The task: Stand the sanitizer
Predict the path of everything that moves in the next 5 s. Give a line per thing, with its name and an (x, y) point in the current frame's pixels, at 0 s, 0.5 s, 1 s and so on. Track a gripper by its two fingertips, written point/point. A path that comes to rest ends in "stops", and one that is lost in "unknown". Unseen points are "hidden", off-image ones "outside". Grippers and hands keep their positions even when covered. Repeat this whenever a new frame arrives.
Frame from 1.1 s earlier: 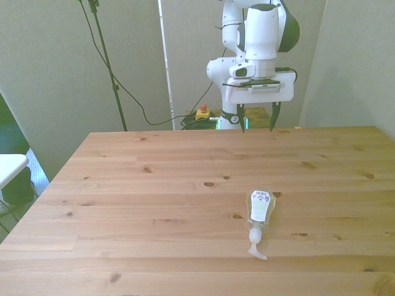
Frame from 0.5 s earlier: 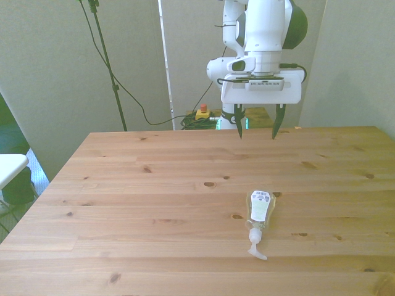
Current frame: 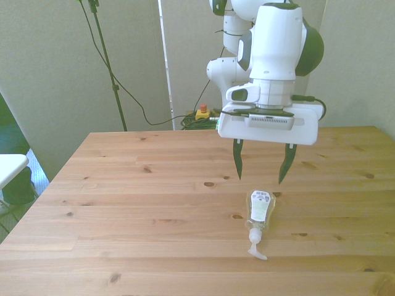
clear sanitizer pump bottle: (259, 218) (259, 218) (259, 218) (259, 218) (256, 217) (252, 217) (254, 219) (259, 208) (253, 195) (239, 192) (232, 194)
robot gripper: (240, 180)/(279, 184) (232, 217)/(273, 224) (229, 240)/(269, 249) (226, 243)/(265, 253) (231, 245)/(255, 251) (235, 246)/(246, 249) (237, 242)/(244, 244) (243, 208)/(251, 210) (242, 174)/(249, 178) (230, 163)/(237, 169) (224, 165)/(229, 171)

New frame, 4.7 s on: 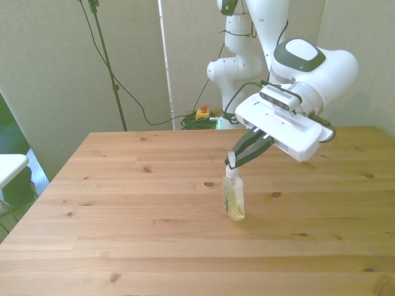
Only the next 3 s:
robot gripper: (225, 162)/(231, 168) (223, 167)/(228, 173) (223, 168)/(232, 177) (230, 163)/(252, 179) (237, 148)/(268, 162) (231, 137)/(262, 145) (223, 129)/(254, 132)

